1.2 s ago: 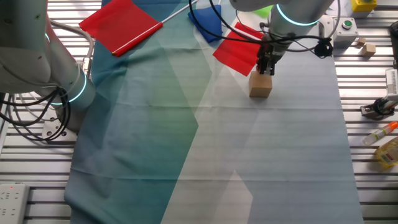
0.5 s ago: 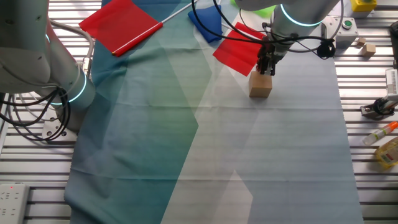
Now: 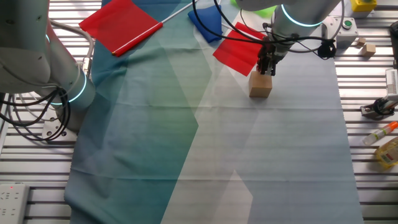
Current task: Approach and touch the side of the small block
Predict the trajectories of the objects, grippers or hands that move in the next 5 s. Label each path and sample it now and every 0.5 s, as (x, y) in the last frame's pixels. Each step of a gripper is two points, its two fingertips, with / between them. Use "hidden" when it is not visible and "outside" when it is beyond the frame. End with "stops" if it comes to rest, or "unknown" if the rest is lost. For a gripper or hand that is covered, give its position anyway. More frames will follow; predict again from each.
gripper: (260, 71)/(260, 71) (259, 71)/(259, 71) (259, 71)/(259, 71) (259, 72)/(259, 72) (257, 70)/(257, 70) (263, 66)/(263, 66) (265, 68)/(265, 68) (258, 68)/(258, 68) (244, 72)/(244, 72) (237, 78)/(237, 78) (237, 78)/(237, 78)

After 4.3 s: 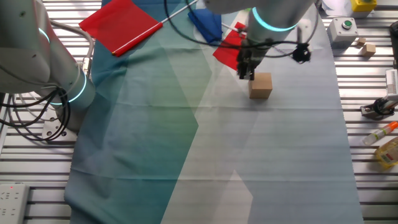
gripper: (238, 76)/(238, 76) (237, 78)/(237, 78) (237, 78)/(237, 78) (237, 79)/(237, 79) (240, 82)/(240, 82) (244, 82)/(244, 82) (247, 82)/(247, 82) (250, 82)/(250, 82) (250, 82)/(250, 82) (250, 81)/(250, 81) (248, 78)/(248, 78)

